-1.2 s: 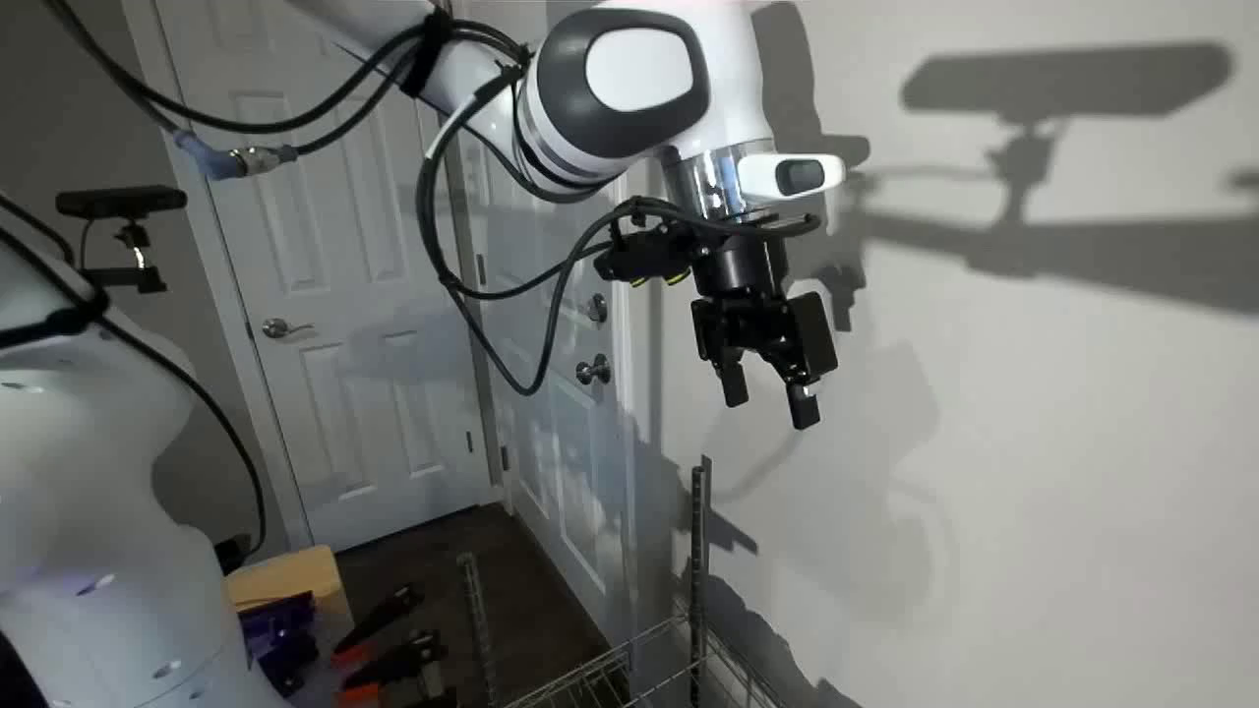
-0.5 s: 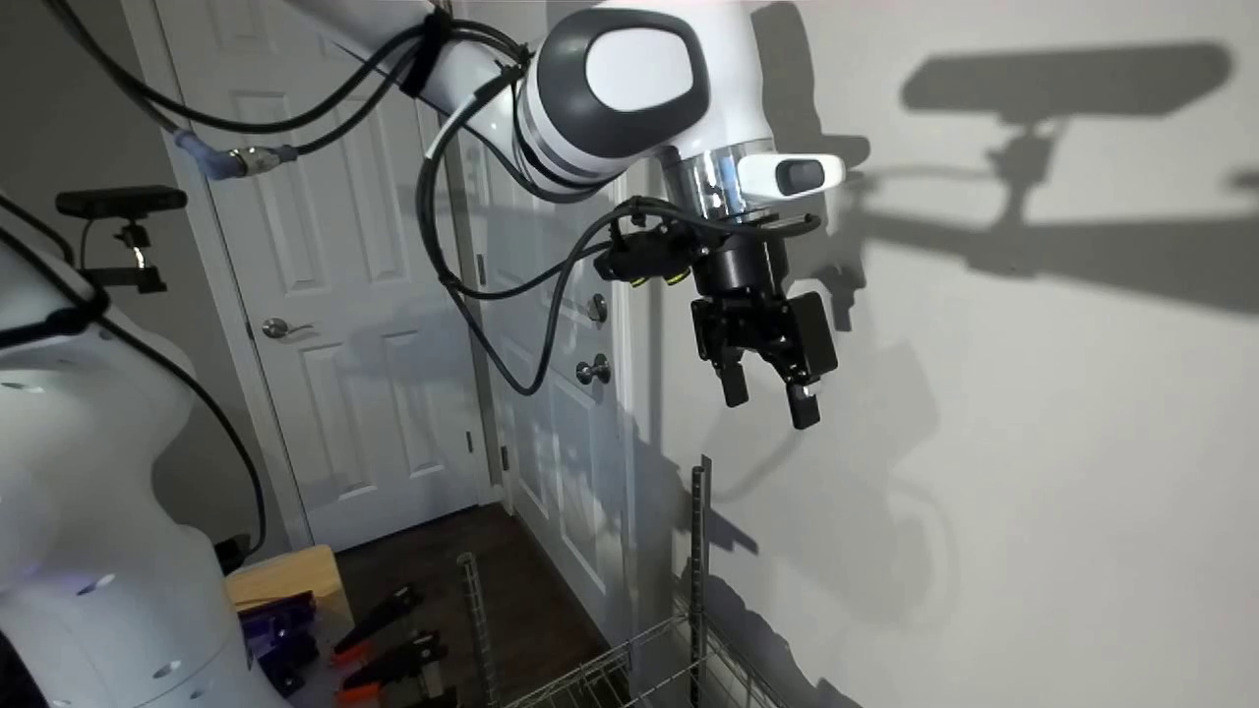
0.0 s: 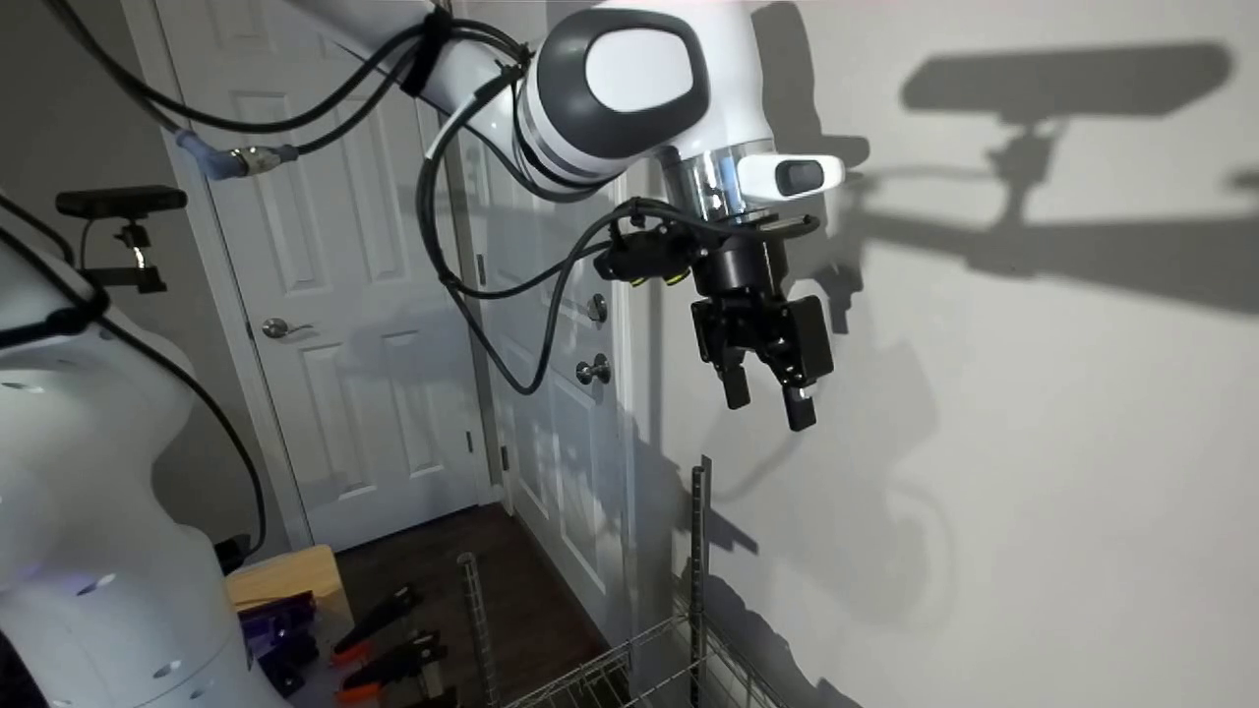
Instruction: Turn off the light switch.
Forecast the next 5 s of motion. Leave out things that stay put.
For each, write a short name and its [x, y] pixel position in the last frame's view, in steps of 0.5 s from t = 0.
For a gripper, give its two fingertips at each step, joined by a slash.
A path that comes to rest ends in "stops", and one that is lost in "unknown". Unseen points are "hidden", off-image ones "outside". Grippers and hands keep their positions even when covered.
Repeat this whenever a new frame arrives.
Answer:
black robot gripper: [740, 405]/[803, 427] [712, 408]/[756, 424] [683, 412]/[710, 421] [657, 415]/[666, 419] [648, 413]/[656, 417] [626, 421]/[634, 424] [602, 431]/[610, 433] [589, 403]/[597, 405] [593, 360]/[601, 362] [599, 316]/[606, 318] [604, 271]/[612, 273]

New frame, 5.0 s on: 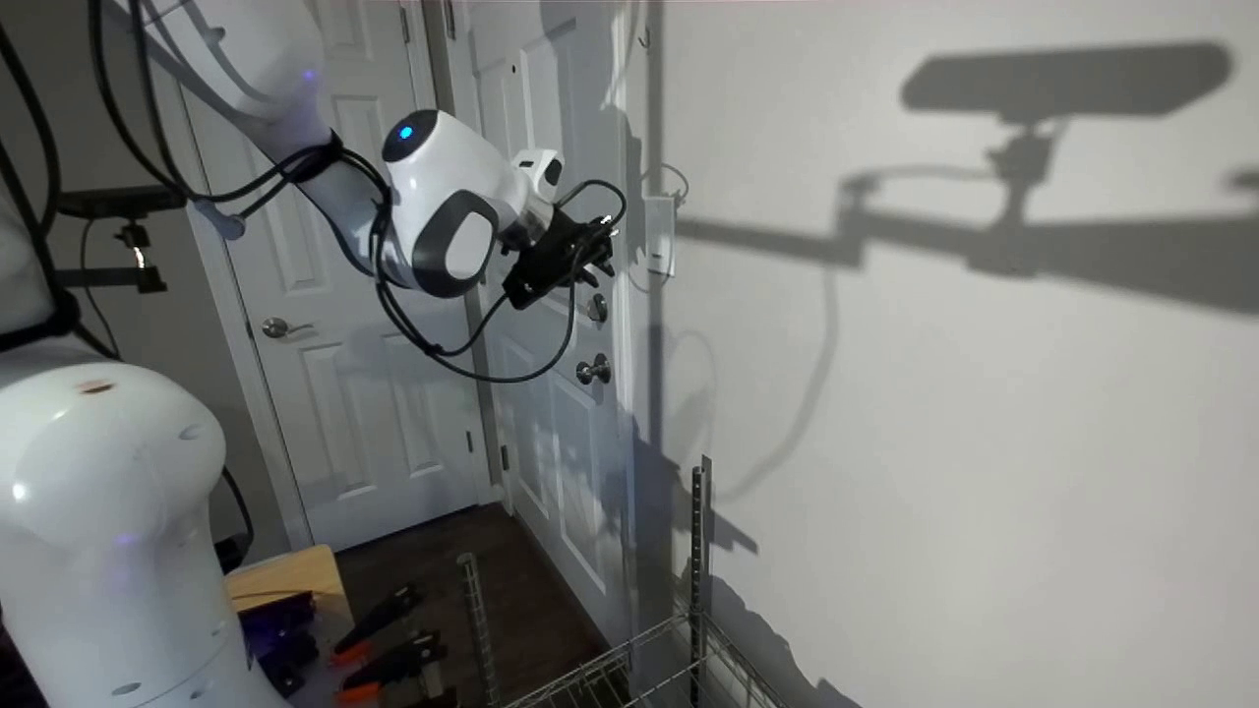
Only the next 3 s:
black robot gripper: [604, 271]/[612, 273] [606, 264]/[613, 267] [610, 255]/[616, 259] [617, 243]/[623, 247] [625, 235]/[631, 238] [638, 238]/[644, 241] [649, 242]/[655, 246]

